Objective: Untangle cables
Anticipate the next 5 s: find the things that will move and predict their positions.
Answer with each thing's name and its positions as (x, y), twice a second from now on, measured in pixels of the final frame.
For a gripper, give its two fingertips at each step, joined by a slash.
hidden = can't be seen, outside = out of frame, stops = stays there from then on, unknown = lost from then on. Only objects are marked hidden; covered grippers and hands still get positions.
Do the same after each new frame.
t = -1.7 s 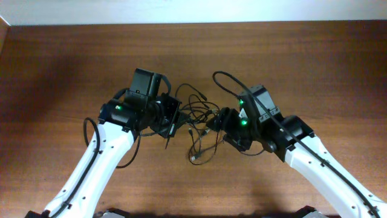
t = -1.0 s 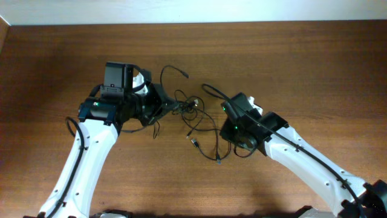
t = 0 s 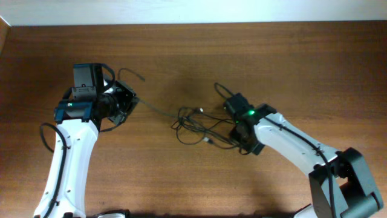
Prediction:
black cable with silver plugs: (177, 114) (175, 109) (173, 104) (172, 88) (148, 120) (156, 115) (160, 102) (158, 103) (152, 106) (145, 109) (130, 108)
long black cable: (204, 126) (205, 130) (205, 134) (214, 126) (244, 126) (253, 126) (254, 125) (253, 125) (243, 132) (233, 140) (236, 146)
thin black cable: (213, 129) (217, 133) (222, 137) (231, 135) (278, 125) (284, 125) (279, 126) (276, 125) (261, 133) (247, 142) (244, 144)
robot's left gripper: (139, 97)/(139, 97) (71, 128)/(71, 128) (129, 81)/(129, 81) (134, 67)/(134, 67) (51, 119)/(51, 119) (74, 109)/(74, 109) (179, 88)/(200, 85) (190, 94)/(190, 94) (185, 85)/(185, 85) (157, 91)/(157, 91) (124, 111)/(124, 111)
robot's right gripper: (244, 144)/(245, 144) (317, 155)/(318, 156) (232, 133)/(252, 139) (203, 120)/(207, 117) (312, 113)/(312, 113) (306, 115)/(324, 134) (281, 118)/(304, 134) (274, 126)/(296, 142) (211, 122)/(218, 127) (182, 144)/(183, 144) (253, 118)/(253, 118)

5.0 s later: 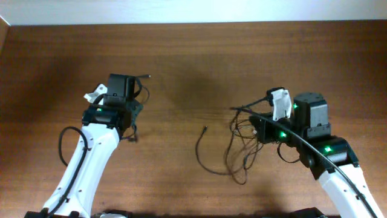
black cable with silver plugs: (130, 109) (124, 100) (124, 94) (120, 103) (95, 140) (78, 158) (62, 175) stops
long black cable: (236, 145) (237, 150) (237, 151) (237, 151) (237, 151) (237, 151) (237, 151) (233, 134) (231, 113) (230, 111) (236, 124)
thin black cable: (244, 144) (244, 147) (244, 148) (244, 148) (244, 148) (244, 148) (244, 148) (242, 133) (237, 117) (235, 113) (242, 124)
robot's left gripper: (128, 112)/(128, 112) (119, 87)/(119, 87) (138, 76)/(143, 73) (136, 88)/(136, 88) (99, 118)/(101, 115) (90, 154)/(117, 140) (71, 175)/(71, 175) (55, 150)/(62, 118) (177, 114)/(183, 143) (229, 90)/(234, 97) (208, 104)/(219, 110)
robot's right gripper: (246, 118)/(246, 118) (248, 137)/(248, 137) (246, 134)/(248, 134) (246, 134)/(248, 134) (246, 135)/(248, 135) (246, 136)/(249, 136) (246, 140)/(250, 140) (237, 127)/(237, 127) (219, 50)/(219, 50) (208, 59)/(209, 59) (240, 100)/(261, 100)

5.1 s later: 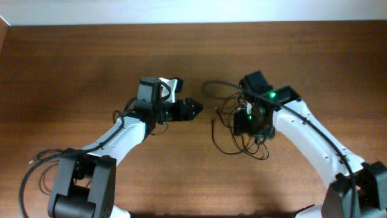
long black cable: (239, 128) (239, 128) (227, 111) (222, 99) (214, 100) (164, 105) (160, 104) (148, 107) (143, 101) (89, 92) (71, 93)
thin black cable: (245, 128) (245, 128) (227, 115) (218, 105) (212, 105) (172, 111) (172, 114) (166, 131) (233, 132) (241, 124) (239, 122)
robot's left gripper: (190, 108)/(205, 108) (176, 112)/(197, 109) (176, 114)/(197, 111) (207, 109)/(223, 135) (223, 102)/(223, 102) (149, 72)/(149, 72) (126, 76)/(126, 76) (100, 68)/(100, 68) (50, 57)/(50, 57) outside outside
robot's right gripper: (236, 129)/(256, 131) (246, 138)/(266, 142) (246, 140)/(246, 140) (226, 92)/(226, 92) (252, 81)/(257, 82) (198, 113)/(212, 108) (218, 102)/(218, 102) (165, 127)/(181, 123) (229, 114)/(230, 114) (274, 107)/(295, 122) (273, 108)/(296, 124)

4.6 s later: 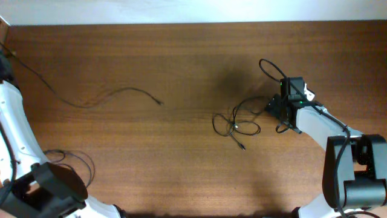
long black cable: (76, 91) (70, 94) (65, 97) (59, 100) (59, 104) (59, 107) stops
thin black cable: (239, 122) (239, 122) (239, 122) (239, 122) (239, 122) (237, 118) (198, 87) (75, 26) (84, 48) (88, 57) (88, 57)
robot's left gripper: outside (48, 37)/(48, 37) (38, 121)/(38, 121) (87, 109)/(98, 83) (213, 94)/(235, 110) (232, 122)/(240, 132) (210, 92)/(210, 92) (80, 40)/(82, 39) (48, 2)/outside (32, 103)/(95, 116) (62, 136)/(113, 143)
robot's right gripper: (274, 108)/(296, 123) (273, 108)/(296, 124) (273, 108)/(296, 124) (263, 110)/(286, 123) (292, 113)/(317, 130) (288, 132)/(311, 151) (281, 143)/(305, 161) (281, 143)/(305, 161) (281, 143)/(305, 161) (281, 143)/(305, 161) (302, 126)/(328, 143)

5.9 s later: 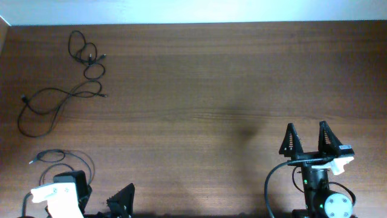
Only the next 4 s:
robot's left gripper: (93, 187)/(133, 186) (93, 187)/(133, 186) (93, 187)/(133, 186) outside (100, 200)/(138, 207) (116, 146)/(147, 149) (118, 129)/(150, 137) (118, 129)/(150, 137) (108, 132)/(141, 134)
robot's right gripper: (291, 123)/(321, 122) (281, 131)/(313, 131) stops

